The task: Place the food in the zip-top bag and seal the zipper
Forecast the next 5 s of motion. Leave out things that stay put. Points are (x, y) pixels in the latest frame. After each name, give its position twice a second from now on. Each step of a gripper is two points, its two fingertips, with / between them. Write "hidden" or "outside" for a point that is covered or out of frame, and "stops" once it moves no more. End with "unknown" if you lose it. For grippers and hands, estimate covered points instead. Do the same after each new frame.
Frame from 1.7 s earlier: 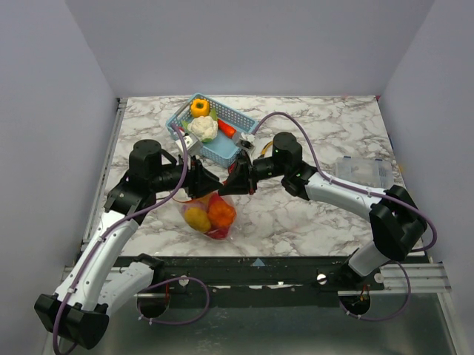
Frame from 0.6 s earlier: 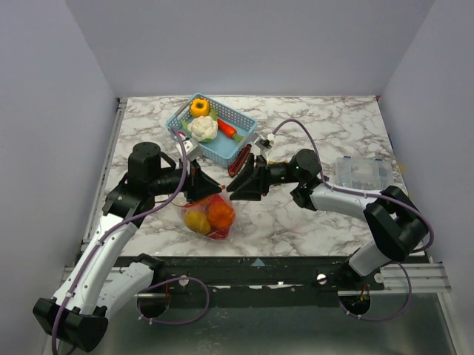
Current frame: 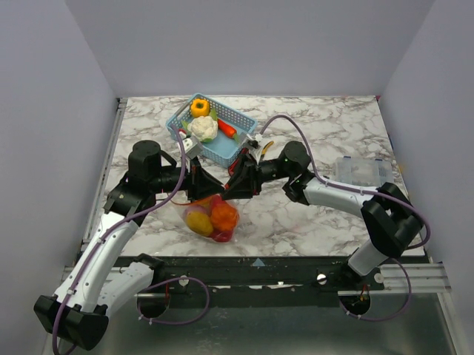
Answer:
robot's left gripper: (223, 186)/(224, 187) (218, 182)/(225, 193) (217, 191)/(221, 198) (217, 191)/(224, 202) (221, 189)/(226, 198) (220, 194)/(221, 196) (216, 193)/(216, 193) stops
robot's right gripper: (222, 197)/(221, 195) (223, 198)/(223, 198) (223, 197)/(223, 197) (225, 198)/(225, 198) (225, 197)/(225, 197) (225, 198)/(225, 198) (222, 192)/(221, 182) (219, 183)/(220, 178) (218, 184)/(218, 184) (212, 189)/(212, 188) (218, 198)/(217, 190)

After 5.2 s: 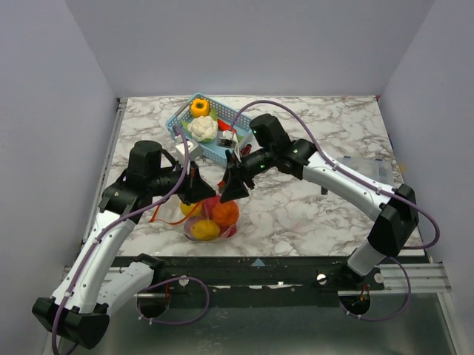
clear zip-top bag of toy food with orange zipper: (204, 217) (204, 217) (204, 217) (205, 218) (204, 216) (204, 217) (207, 217) (211, 214) (220, 210) (229, 206) (235, 204)
robot's left gripper: (215, 193)/(215, 193) (216, 193)/(216, 193) (216, 194)/(216, 194) (215, 193)/(217, 195) (217, 184)/(221, 190) (218, 187)/(218, 187) (214, 192)/(214, 192) (209, 193)/(209, 193) (208, 194)/(209, 194) (208, 196)/(209, 196) (204, 199)/(205, 199)
robot's right gripper: (220, 200)/(219, 192) (217, 193)/(217, 192) (219, 196)/(218, 192) (218, 194)/(218, 194) (217, 192)/(217, 192) (219, 192)/(219, 192) (224, 190)/(224, 190) (233, 182)/(233, 182) (246, 178)/(246, 178) (259, 174)/(259, 174) (270, 168)/(270, 168)

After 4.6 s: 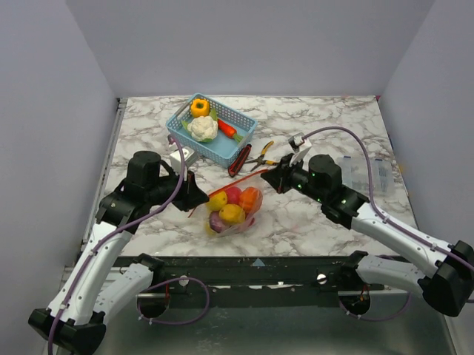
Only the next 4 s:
clear zip-top bag of toy food with orange zipper: (232, 205) (236, 204) (239, 204) (241, 201) (248, 195) (264, 192) (267, 192) stops
robot's left gripper: (207, 197)/(207, 197) (204, 201)/(204, 201) (203, 202)/(203, 202) (190, 194)/(207, 202) (180, 191)/(200, 198) (181, 192)/(200, 198) (178, 189)/(198, 196) (153, 177)/(177, 188) (128, 172)/(153, 183)
robot's right gripper: (263, 172)/(263, 172) (272, 167)/(272, 167) (274, 170)/(274, 170) (273, 172)/(273, 172) (288, 175)/(288, 175) (305, 205)/(305, 205) (308, 206)/(314, 210) (322, 167)/(341, 174) (346, 143)/(372, 147)

